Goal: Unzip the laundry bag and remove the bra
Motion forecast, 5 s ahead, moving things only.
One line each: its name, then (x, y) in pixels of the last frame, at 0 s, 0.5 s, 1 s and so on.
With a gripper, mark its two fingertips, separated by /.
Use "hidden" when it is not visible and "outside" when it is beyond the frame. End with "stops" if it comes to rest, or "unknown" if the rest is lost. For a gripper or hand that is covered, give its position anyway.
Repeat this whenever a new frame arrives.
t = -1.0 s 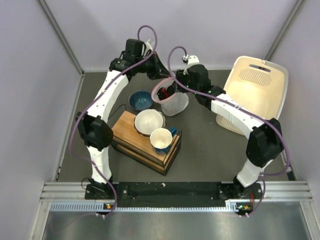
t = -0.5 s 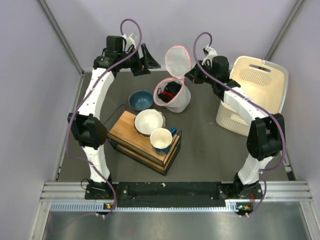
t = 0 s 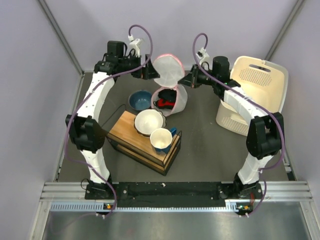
white mesh laundry bag with pink trim: (169, 86) (169, 91) (174, 89) (173, 88) (172, 88) (171, 88) (171, 88) (171, 91) stops
red bra with black straps: (165, 104) (171, 110) (177, 109) (177, 108) (174, 109) (173, 108) (172, 107) (178, 95) (182, 86) (203, 72) (231, 64)
black bra: (167, 96) (169, 101) (175, 99) (175, 98) (174, 98) (173, 98) (173, 98) (175, 104) stops
robot's left gripper: (149, 73)/(159, 76) (158, 72)/(158, 72) (164, 72)/(164, 72) (163, 72)/(163, 72) (162, 71)/(162, 71) (162, 71)/(162, 71) (161, 72)/(161, 72) (156, 74)/(156, 74) (156, 76)/(156, 76) stops
robot's right gripper: (179, 82)/(179, 82) (176, 84)/(176, 84) (181, 88)/(187, 89) (189, 91)/(199, 95) (179, 105)/(183, 106) (178, 108)/(183, 109) (176, 104)/(176, 104) (179, 93)/(179, 93) (182, 86)/(182, 86) (197, 62)/(197, 62) (234, 60)/(234, 60)

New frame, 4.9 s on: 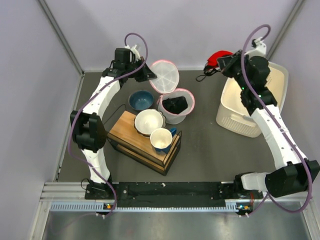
red bra with black straps: (218, 61) (247, 84) (245, 91) stops
black bra: (175, 105) (175, 105) (175, 105) (174, 105) (173, 104) (176, 103) (182, 102) (189, 90) (218, 74) (243, 81) (242, 96)
robot's right gripper: (220, 59)/(220, 59) (253, 73)/(254, 74) (227, 70)/(236, 76) (175, 99)/(186, 101) (171, 99)/(179, 102) (179, 99)/(179, 99) (184, 87)/(184, 87) (185, 80)/(185, 80) (222, 59)/(222, 59) (257, 65)/(257, 65) (250, 69)/(261, 79)

